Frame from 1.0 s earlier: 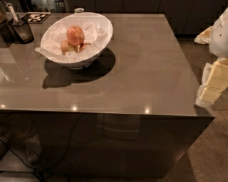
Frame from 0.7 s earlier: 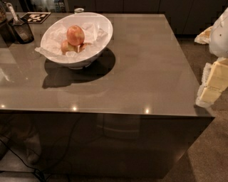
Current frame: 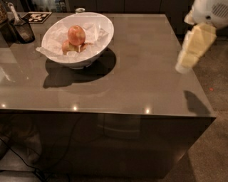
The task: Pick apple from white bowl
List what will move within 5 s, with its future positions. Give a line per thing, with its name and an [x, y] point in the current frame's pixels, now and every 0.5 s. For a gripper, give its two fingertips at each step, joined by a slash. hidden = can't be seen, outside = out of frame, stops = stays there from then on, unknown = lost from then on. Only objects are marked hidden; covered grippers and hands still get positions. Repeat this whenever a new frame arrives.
robot gripper: [181, 70]/[180, 63] [161, 49]/[161, 42] [153, 41]/[154, 34] [132, 34]/[133, 29] [110, 28]/[113, 23] [96, 29]/[99, 23] [80, 31]/[84, 24] [75, 35]/[79, 27] [73, 39]/[77, 30] [73, 44]/[78, 32] [74, 47]/[79, 33]

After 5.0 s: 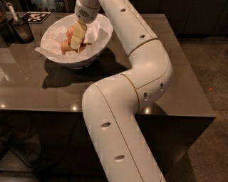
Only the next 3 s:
red apple: [76, 36] [76, 36] [76, 36] [75, 34] [73, 29] [70, 21] [64, 6]
robot gripper: [74, 47]/[79, 33] [74, 49]/[78, 35] [75, 48]/[78, 36] [75, 46]/[78, 36] [74, 40]/[77, 32] [72, 32]/[75, 24] [67, 19]/[71, 11]

